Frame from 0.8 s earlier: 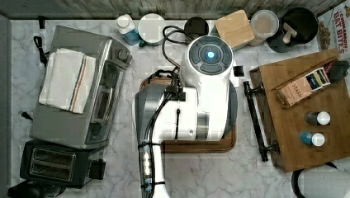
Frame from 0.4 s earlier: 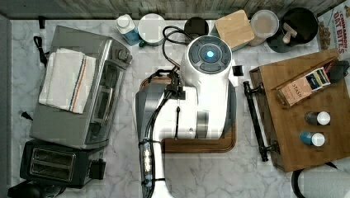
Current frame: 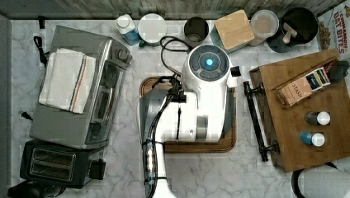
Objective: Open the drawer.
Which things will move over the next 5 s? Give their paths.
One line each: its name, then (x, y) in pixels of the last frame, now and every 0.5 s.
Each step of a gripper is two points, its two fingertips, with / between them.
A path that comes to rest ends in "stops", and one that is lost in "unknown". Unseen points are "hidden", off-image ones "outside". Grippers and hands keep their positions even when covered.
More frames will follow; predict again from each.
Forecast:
gripper: (207, 101)/(183, 87) (213, 116)/(187, 114) (232, 112)/(206, 114) (257, 112)/(231, 117) (266, 115)/(240, 122) (266, 117)/(241, 123) (263, 118)/(239, 124) (263, 118)/(240, 123) (266, 122)/(243, 126) (263, 124)/(241, 128) (262, 121)/(241, 127)

